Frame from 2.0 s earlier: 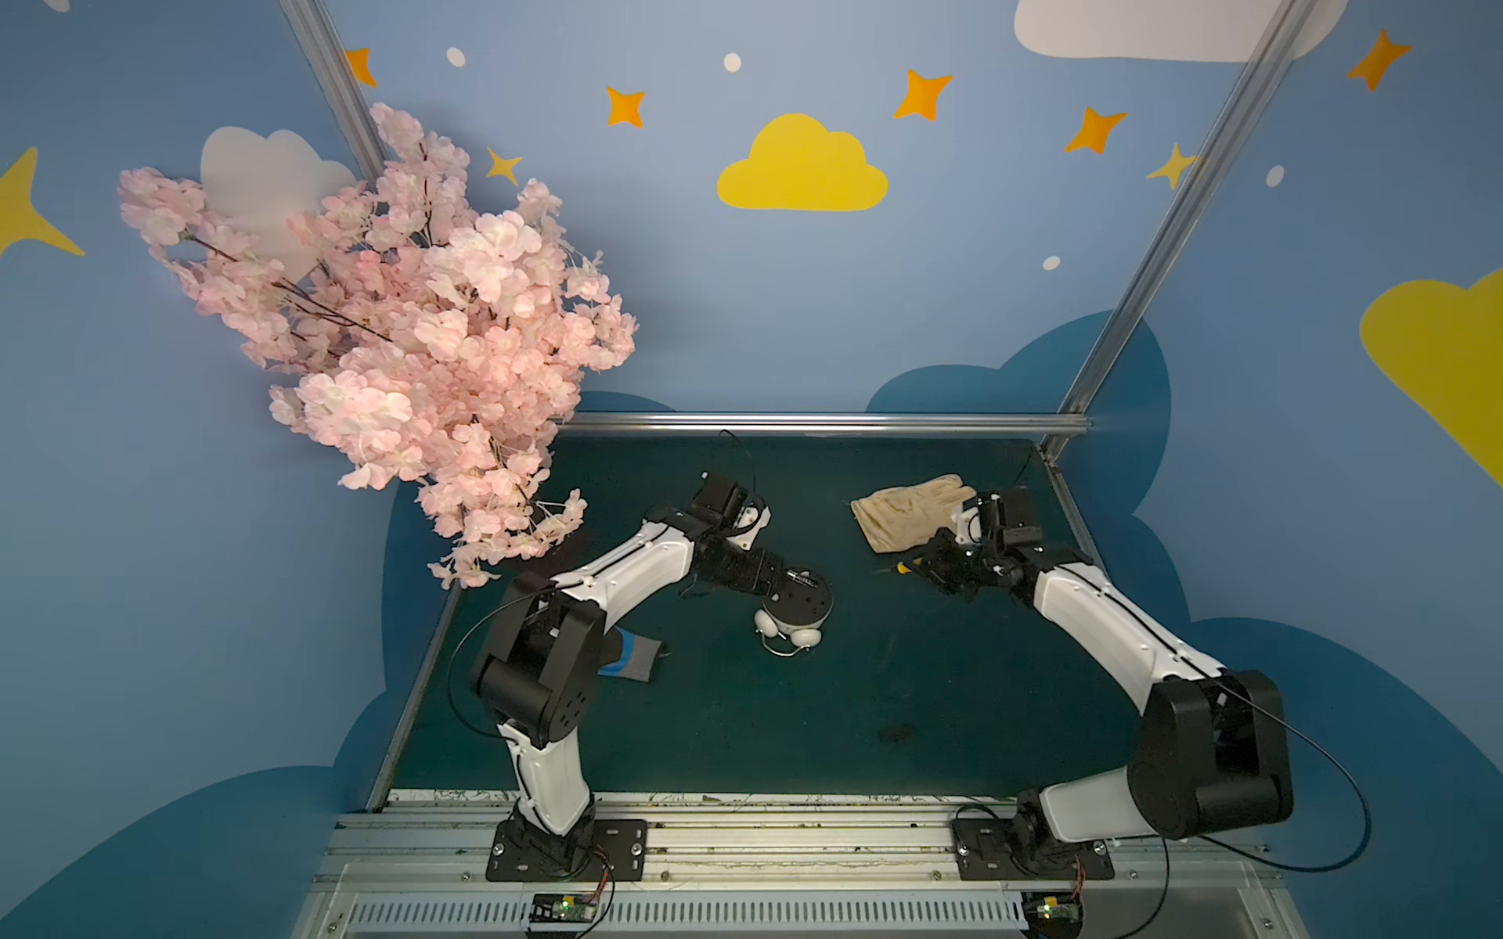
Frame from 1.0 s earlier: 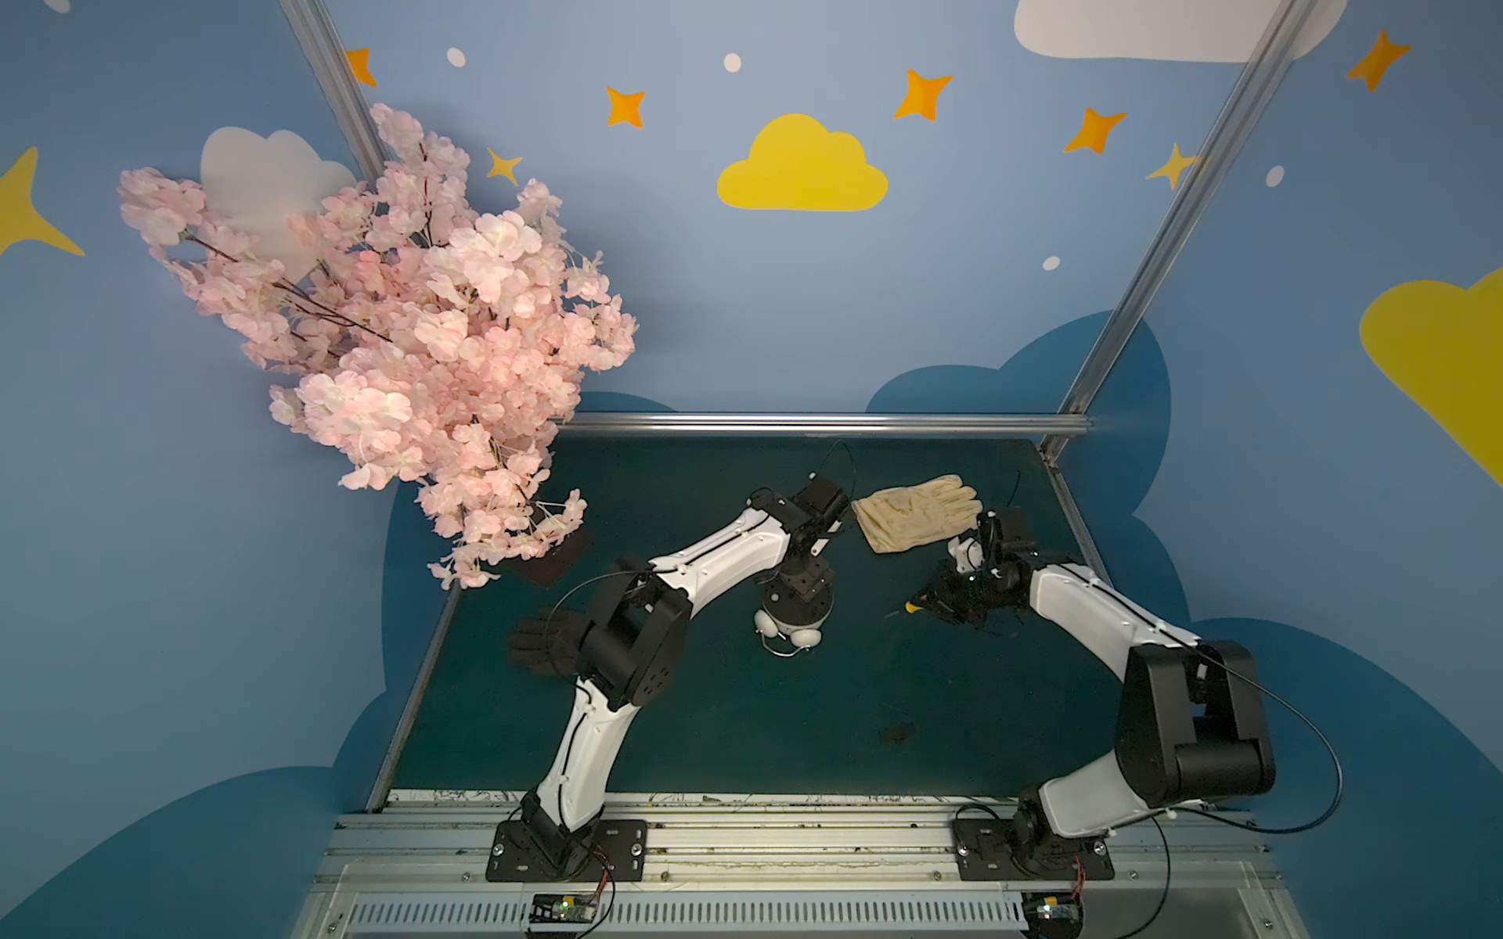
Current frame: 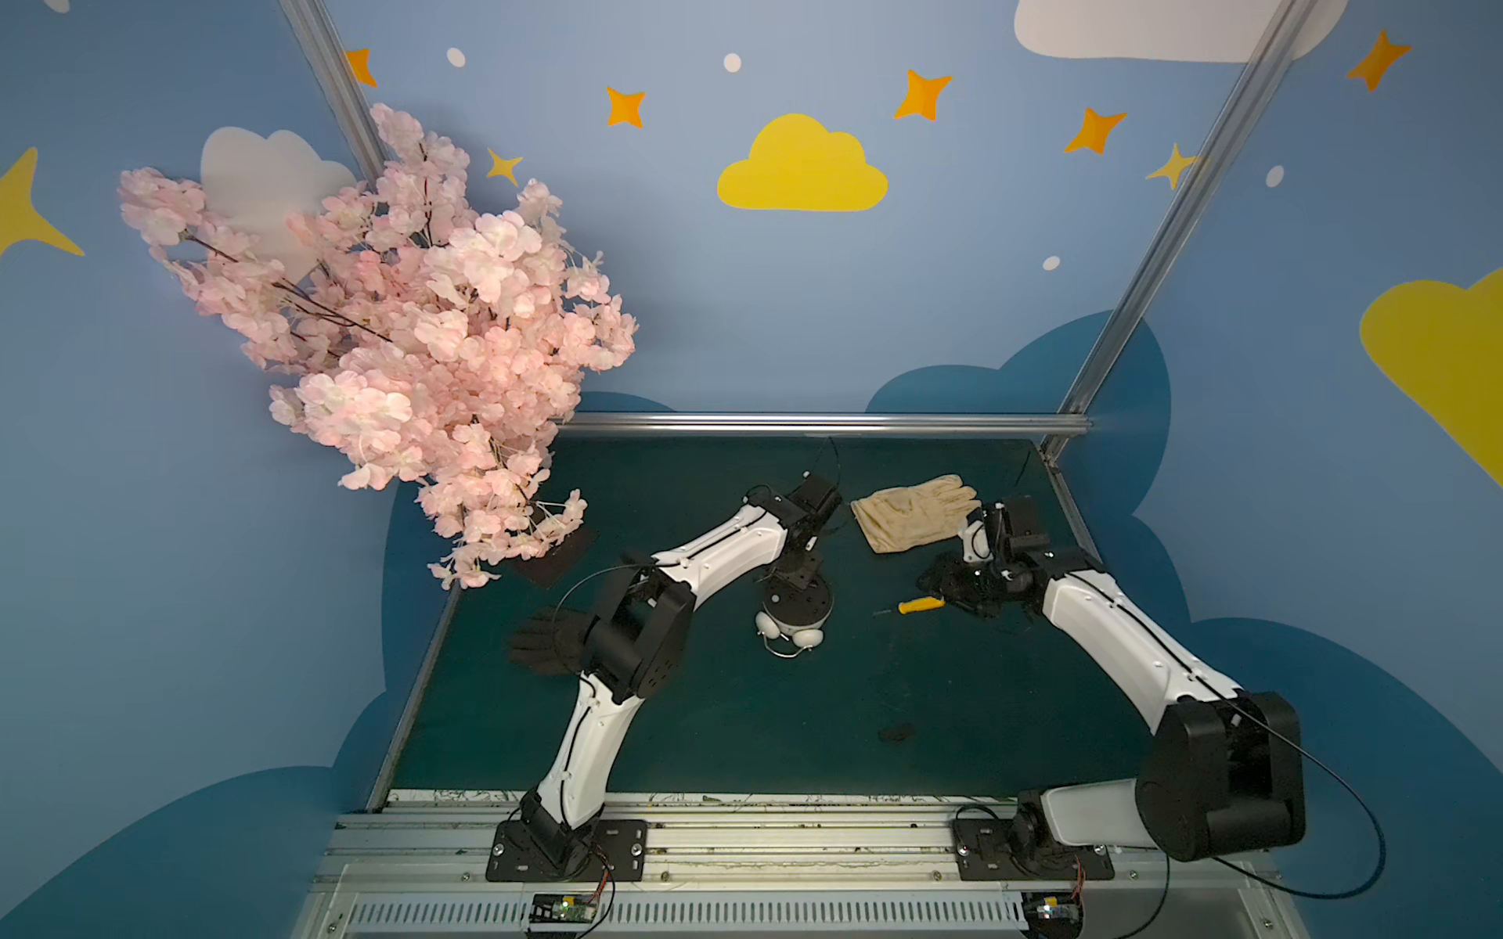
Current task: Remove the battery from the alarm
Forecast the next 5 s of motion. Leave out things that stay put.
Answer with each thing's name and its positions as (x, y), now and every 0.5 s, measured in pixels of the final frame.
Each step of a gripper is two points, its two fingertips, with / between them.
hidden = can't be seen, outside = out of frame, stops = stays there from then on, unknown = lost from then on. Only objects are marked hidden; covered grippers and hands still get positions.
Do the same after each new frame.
white twin-bell alarm clock: (794, 608) (784, 612) (782, 615) (782, 615) (782, 615) (782, 615) (782, 615) (782, 615) (773, 624) (746, 651) (744, 655)
yellow-handled screwdriver: (911, 606) (901, 653) (890, 662) stops
left gripper: (782, 589)/(805, 592) (759, 588)/(782, 587) (747, 591)/(764, 581) (735, 599)/(737, 583) (700, 613)/(697, 597) (700, 620)/(697, 606) (719, 625)/(716, 611) (744, 621)/(744, 606) (762, 603)/(763, 590) (781, 588)/(785, 578) (771, 578)/(771, 564)
right gripper: (925, 596)/(921, 577) (871, 593)/(870, 575) (855, 592)/(855, 577) (817, 593)/(815, 582) (773, 597)/(765, 589) (777, 599)/(768, 594) (823, 607)/(813, 603) (877, 599)/(870, 593) (798, 577)/(795, 566) (783, 659)/(778, 643) (872, 695)/(861, 687)

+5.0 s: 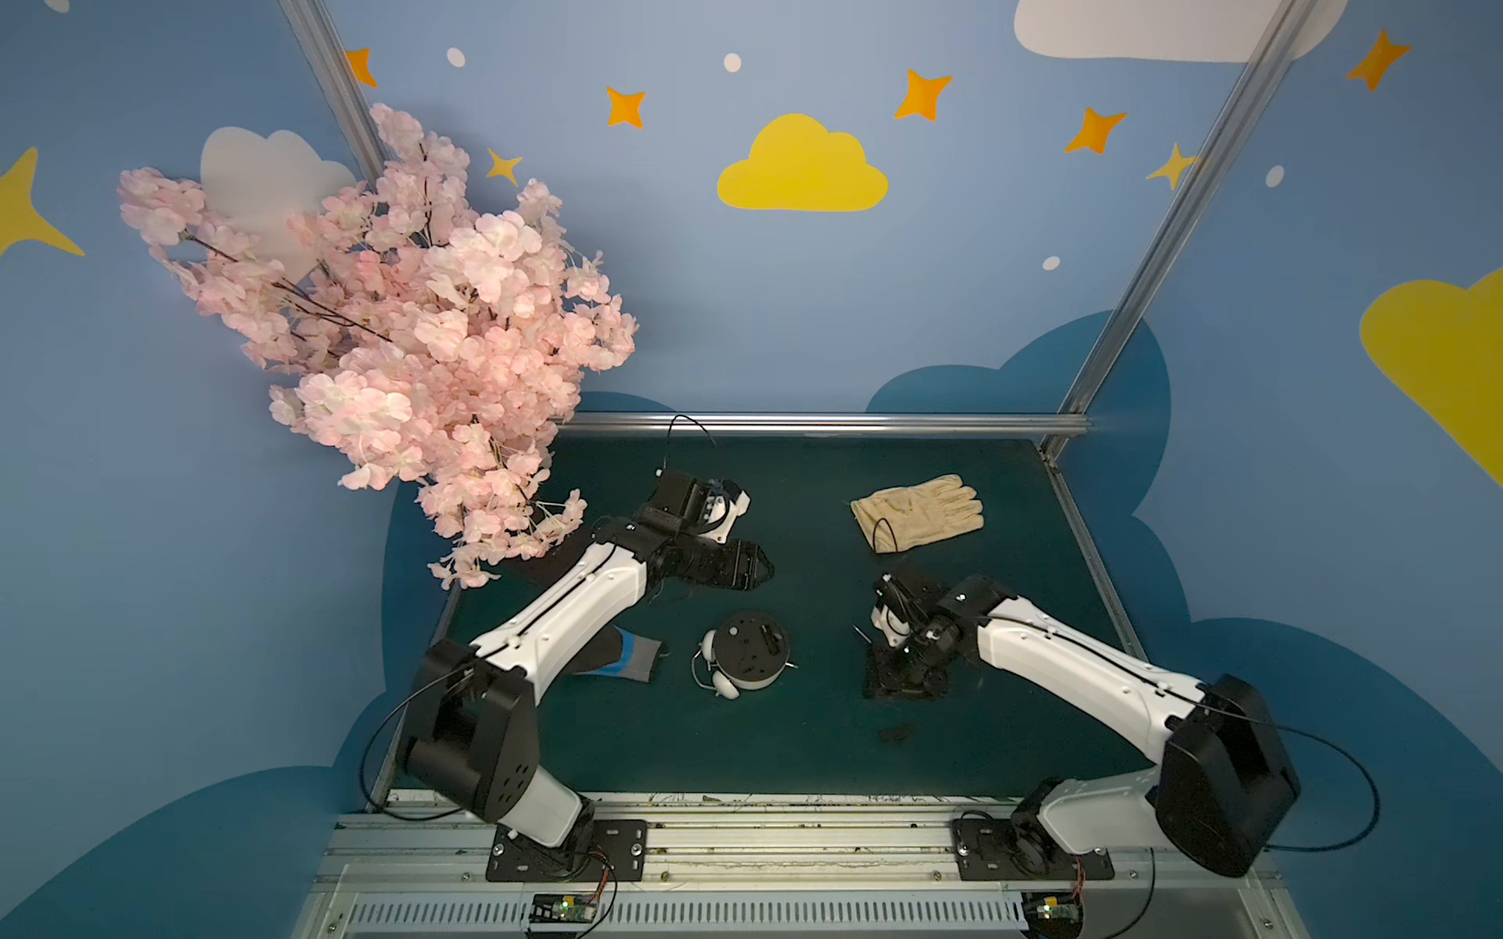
black battery cover: (895, 732) (895, 732) (877, 724) (850, 711) (836, 706) (829, 704) (829, 702) (826, 696) (829, 626) (843, 609) (845, 599)
left gripper: (770, 577)/(770, 563) (763, 634)/(770, 617) (767, 639)/(774, 623) (770, 637)/(777, 621) (765, 633)/(770, 617) (758, 629)/(760, 612) (747, 625)/(750, 609) (753, 627)/(756, 611) (809, 625)/(811, 613) (839, 618)/(839, 606) (842, 607)/(842, 596)
right gripper: (878, 697)/(867, 690) (903, 733)/(896, 723) (881, 722)/(874, 714) (854, 707)/(845, 700) (841, 702)/(831, 695) (834, 702)/(824, 695) (833, 700)/(821, 693) (831, 695)/(820, 687) (830, 636)/(828, 623) (845, 616)/(845, 604) (848, 605)/(848, 593)

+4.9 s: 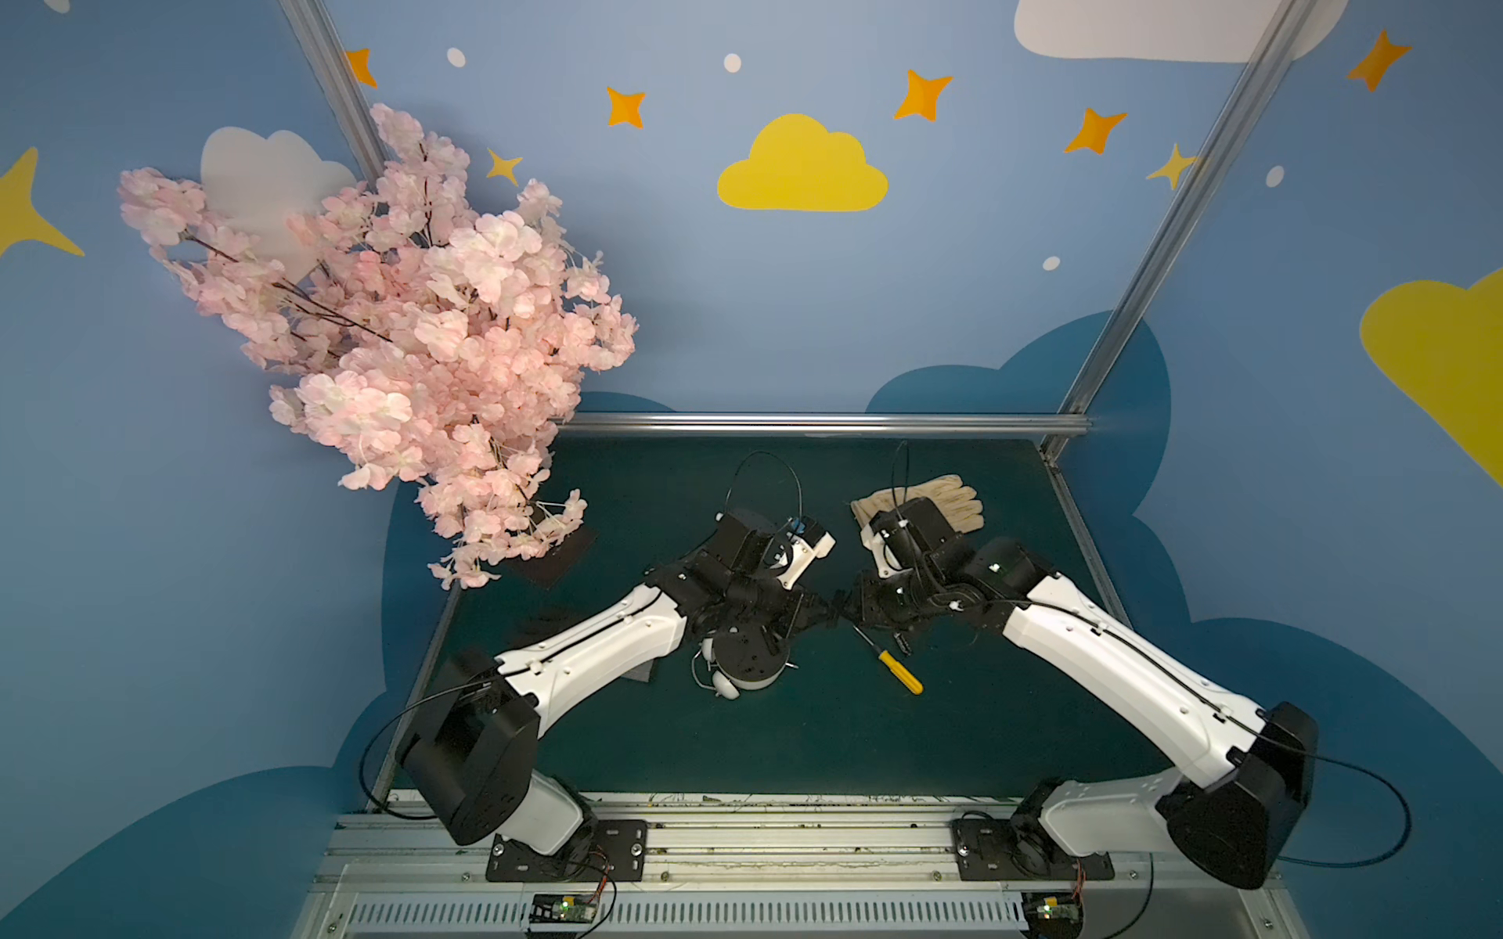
black battery cover: (843, 606) (849, 582) (846, 573) (834, 577) (819, 566) (823, 535) (827, 519) (825, 526) (815, 559) stops
left gripper: (841, 613)/(841, 601) (846, 592)/(846, 582) (844, 583)/(843, 574) (836, 585)/(834, 575) (810, 583)/(811, 571) (822, 541)/(822, 532) (824, 519)/(820, 512) (823, 522)/(819, 515) (815, 542)/(815, 535) stops
right gripper: (845, 613)/(845, 601) (855, 584)/(853, 571) (853, 575)/(851, 562) (841, 582)/(841, 573) (850, 558)/(850, 547) (845, 529)/(845, 515) (829, 531)/(829, 519) (831, 539)/(831, 528) (845, 566)/(845, 559) (824, 568)/(824, 561) (824, 566)/(824, 559)

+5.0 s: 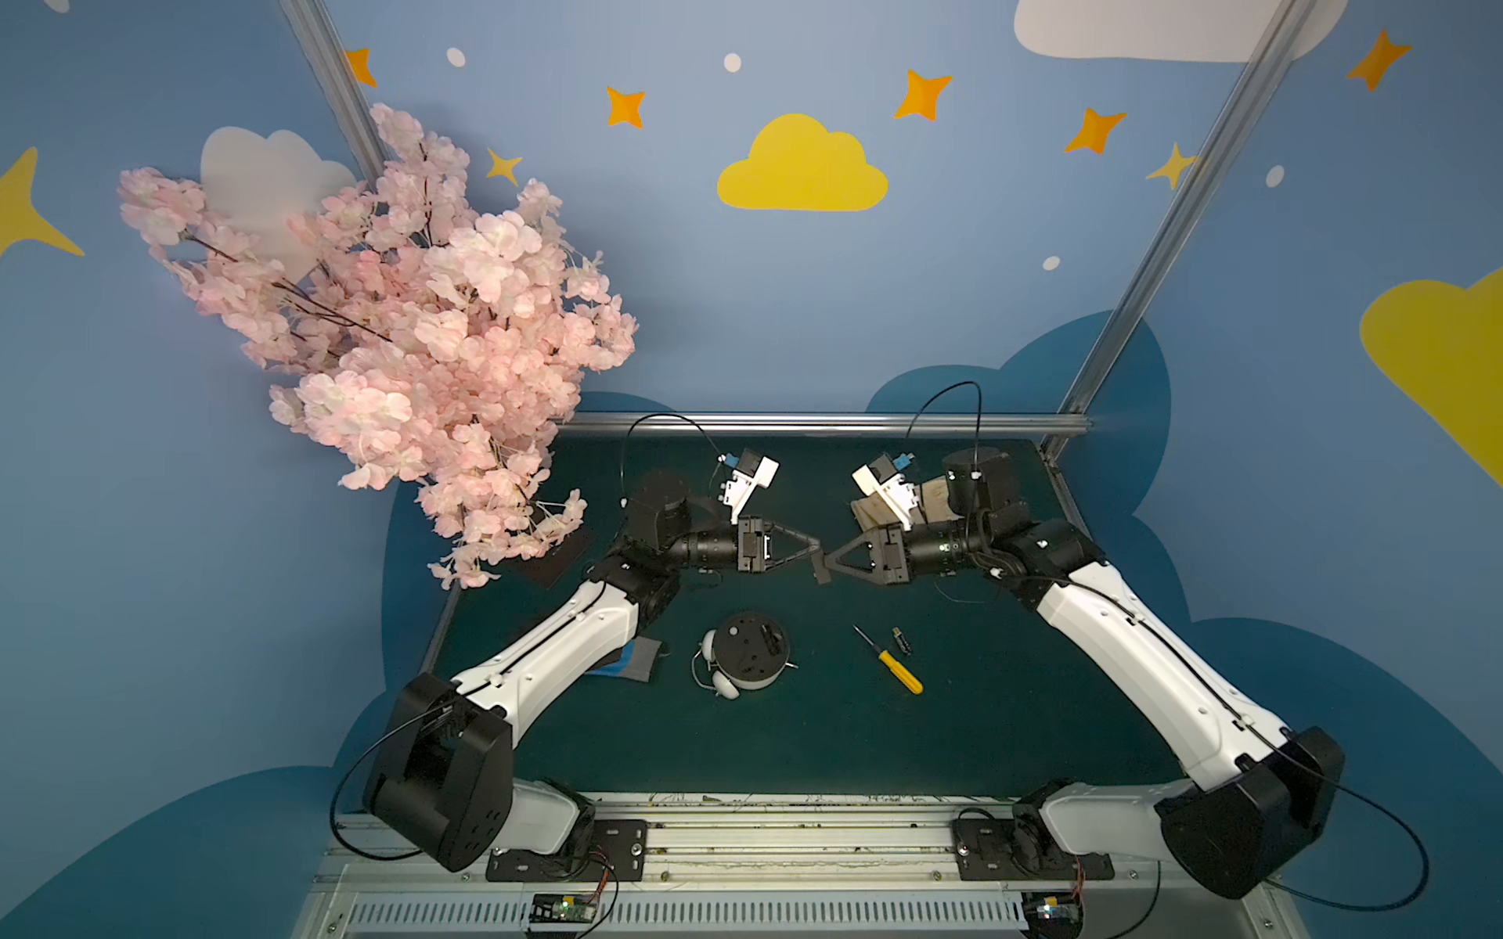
white twin-bell alarm clock: (744, 655) (744, 655) (744, 655) (751, 650) (773, 643) stops
black battery cover: (820, 566) (820, 570) (825, 595) (817, 617) (805, 631) stops
left gripper: (817, 547)/(817, 540) (817, 552)/(817, 545) (752, 613)/(752, 598) (730, 639)/(735, 622) (756, 629)/(763, 615) stops
right gripper: (824, 566)/(824, 559) (827, 568)/(827, 561) (836, 596)/(836, 587) (824, 617)/(824, 608) (813, 636)/(813, 627) (815, 631)/(815, 622) (810, 634)/(810, 624) stops

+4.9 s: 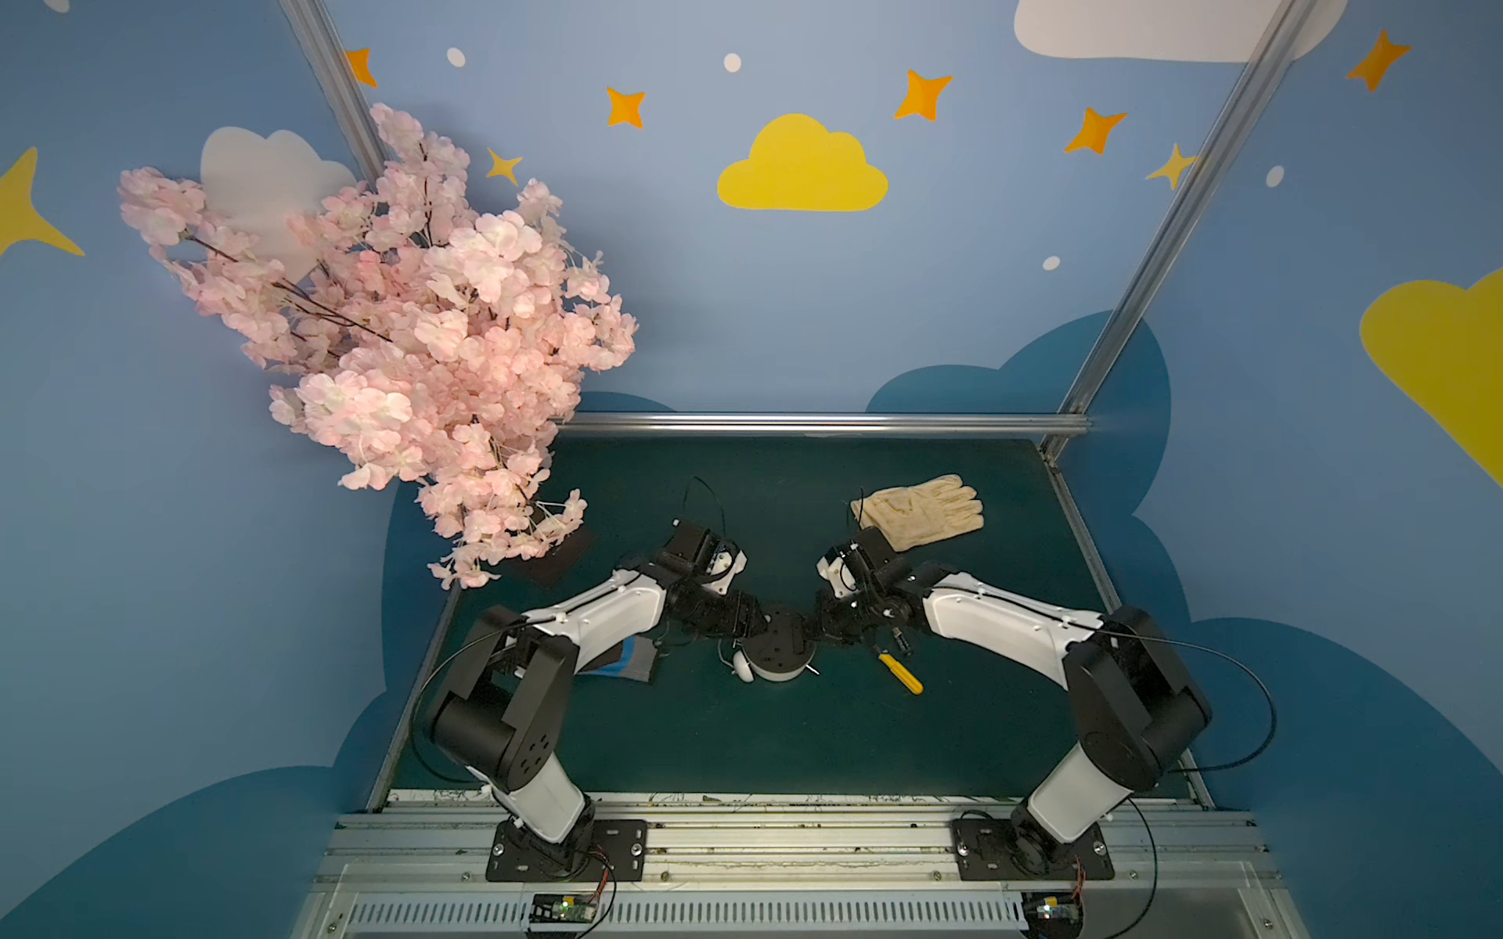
white twin-bell alarm clock: (770, 646) (770, 648) (770, 648) (770, 648) (770, 648) (770, 648) (770, 648) (768, 648) (762, 643) (739, 623) (730, 611)
left gripper: (759, 634)/(766, 620) (759, 634)/(766, 620) (759, 636)/(766, 622) (765, 636)/(772, 622) (761, 636)/(769, 622) (759, 644)/(766, 628) (756, 644)/(764, 627) (724, 631)/(724, 617) (722, 641)/(722, 626) (725, 616)/(726, 598) (722, 602)/(724, 583)
right gripper: (803, 636)/(803, 624) (805, 641)/(803, 629) (808, 646)/(805, 631) (802, 643)/(797, 631) (811, 643)/(806, 631) (806, 643)/(802, 631) (808, 643)/(803, 631) (807, 616)/(803, 604) (815, 624)/(810, 610) (805, 675)/(792, 652) (768, 704)/(750, 679)

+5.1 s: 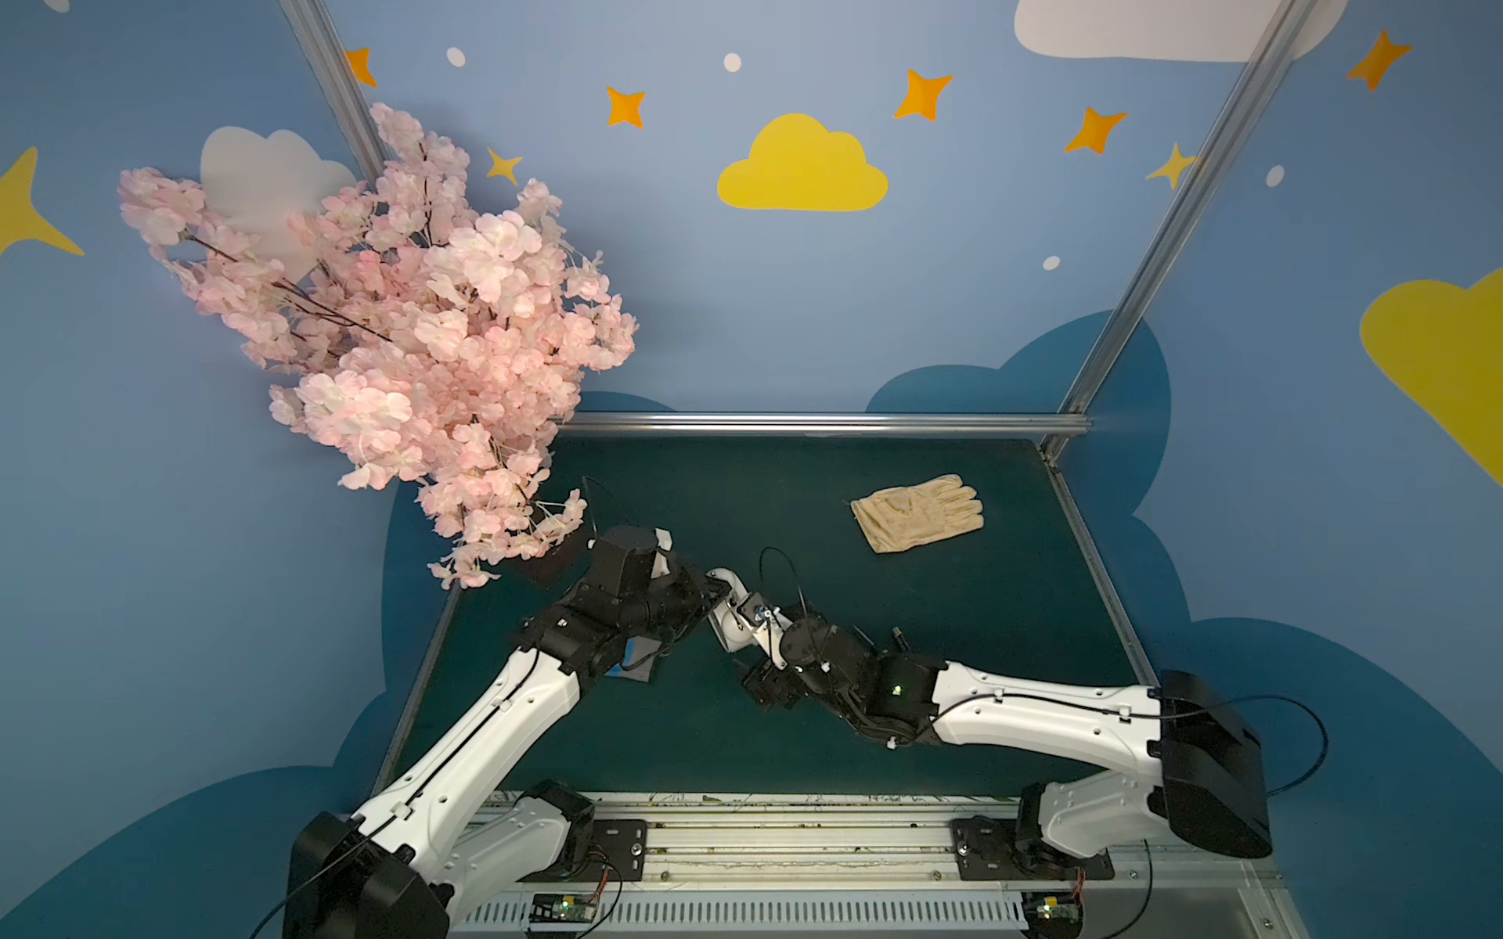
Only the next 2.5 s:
white twin-bell alarm clock: (730, 610) (732, 594) (753, 593) (780, 605) (801, 601) (801, 603)
left gripper: (721, 601)/(723, 582) (717, 590)/(720, 571) (714, 586)/(715, 562) (706, 596)/(705, 565) (679, 615)/(677, 571) (661, 619)/(661, 581)
right gripper: (761, 707)/(742, 681) (755, 657)/(738, 633) (772, 637)/(759, 617) (794, 629)/(785, 615) (837, 599)/(833, 580) (947, 576)/(953, 539)

